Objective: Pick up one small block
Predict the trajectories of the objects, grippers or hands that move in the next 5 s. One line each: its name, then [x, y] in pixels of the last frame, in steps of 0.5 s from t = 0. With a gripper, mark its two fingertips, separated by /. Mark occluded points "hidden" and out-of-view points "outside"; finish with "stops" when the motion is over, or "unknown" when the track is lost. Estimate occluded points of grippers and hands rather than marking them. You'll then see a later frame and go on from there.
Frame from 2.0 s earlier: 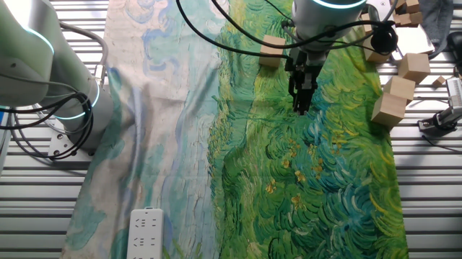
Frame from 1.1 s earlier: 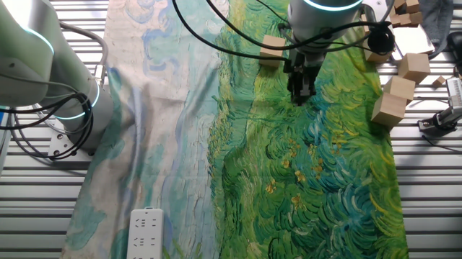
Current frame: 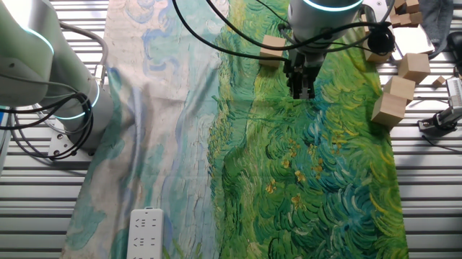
gripper: [294, 94]/[294, 94] [294, 93]/[294, 93] [294, 93]/[294, 93] [294, 93]/[294, 93] [293, 94]/[293, 94] [291, 95]/[291, 95] [289, 99]/[289, 99] [287, 102]/[287, 102] stops

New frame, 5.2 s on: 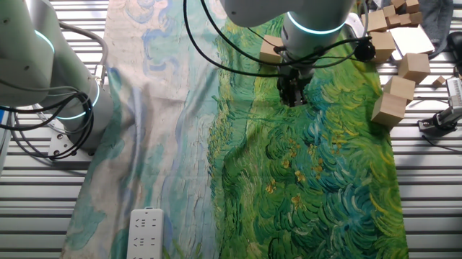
gripper: [284, 102]/[284, 102] [284, 103]/[284, 103] [284, 102]/[284, 102] [278, 82]/[278, 82] [279, 50]/[279, 50] [278, 41]/[278, 41] [277, 37]/[278, 46] [276, 35]/[279, 53] [274, 34]/[281, 57] [274, 33]/[282, 56] [271, 22]/[282, 51]

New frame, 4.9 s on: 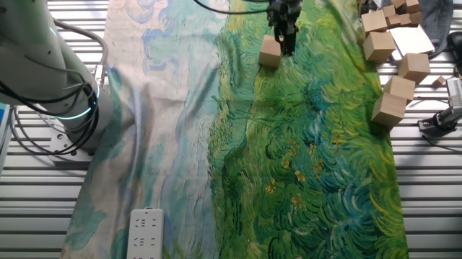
small wooden block: [271, 51] [271, 51] [271, 51] [271, 51] [271, 51] [271, 51] [271, 51] [272, 51] [273, 53] [275, 57] [279, 63]
gripper: [272, 26]/[283, 55] [273, 24]/[280, 47] [274, 28]/[279, 52] [273, 32]/[273, 62] [274, 37]/[271, 64] [275, 39]/[271, 62] [276, 37]/[273, 60] [274, 40]/[274, 59] [274, 42]/[274, 59] [276, 50]/[278, 69] [283, 58]/[288, 78]

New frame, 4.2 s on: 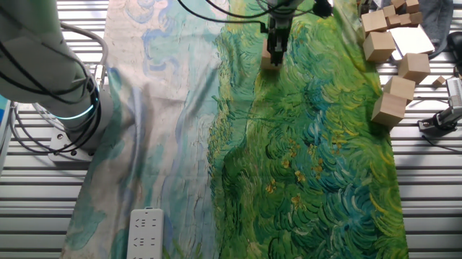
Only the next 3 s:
small wooden block: [273, 54] [277, 60] [281, 65] [284, 70] stops
gripper: [274, 46]/[275, 64] [279, 54]/[282, 73] [285, 58]/[290, 78] stops

